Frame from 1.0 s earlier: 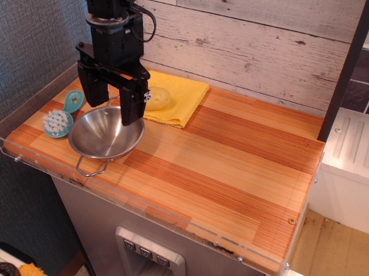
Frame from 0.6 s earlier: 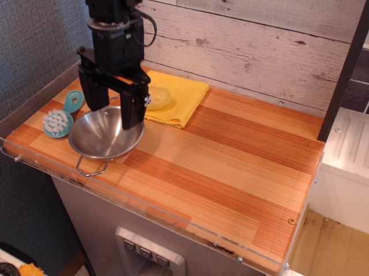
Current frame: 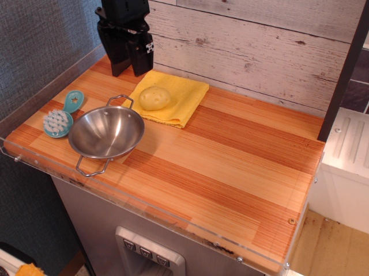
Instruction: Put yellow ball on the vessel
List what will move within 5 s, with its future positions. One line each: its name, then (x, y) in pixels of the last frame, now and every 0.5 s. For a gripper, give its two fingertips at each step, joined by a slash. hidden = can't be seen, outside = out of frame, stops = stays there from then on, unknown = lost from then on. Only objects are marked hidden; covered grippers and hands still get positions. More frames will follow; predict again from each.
yellow toy potato: (155, 98) (155, 98) (155, 98) (155, 98) (155, 98) (157, 90) (160, 82) (132, 90) (104, 106) (103, 120) (109, 132)
black robot gripper: (118, 62)/(143, 73) (138, 57)/(163, 72) (144, 60)/(169, 76) (137, 83)/(162, 99) (137, 95)/(163, 111) (144, 87)/(167, 101) (150, 79)/(172, 91) (124, 86)/(145, 98) (96, 103)/(117, 116) (88, 94)/(114, 109) (85, 64)/(117, 76)

